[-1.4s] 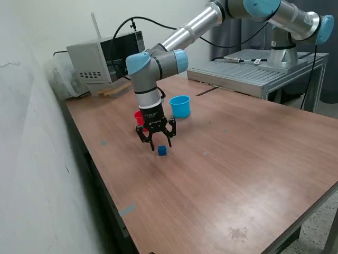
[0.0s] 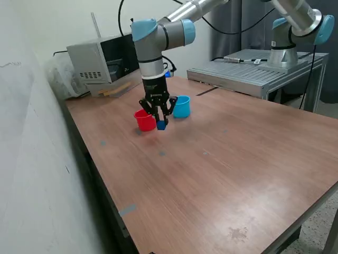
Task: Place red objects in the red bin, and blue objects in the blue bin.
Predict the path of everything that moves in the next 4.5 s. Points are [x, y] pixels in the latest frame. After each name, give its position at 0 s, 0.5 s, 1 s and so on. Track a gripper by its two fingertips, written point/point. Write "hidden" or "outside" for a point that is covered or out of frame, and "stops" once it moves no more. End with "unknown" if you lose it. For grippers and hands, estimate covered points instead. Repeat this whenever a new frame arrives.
blue cube: [161, 125] [178, 92] [178, 84] [175, 91] [177, 94] hidden hidden hidden hidden hidden
gripper: [163, 124]/[163, 124] [181, 92]/[181, 92] [181, 83]/[181, 83] [177, 90]/[177, 90] [180, 93]/[180, 93] [184, 95]/[184, 95] [180, 88]/[191, 92] [187, 65]/[201, 68] [208, 47]/[226, 48] [230, 42]/[249, 40]

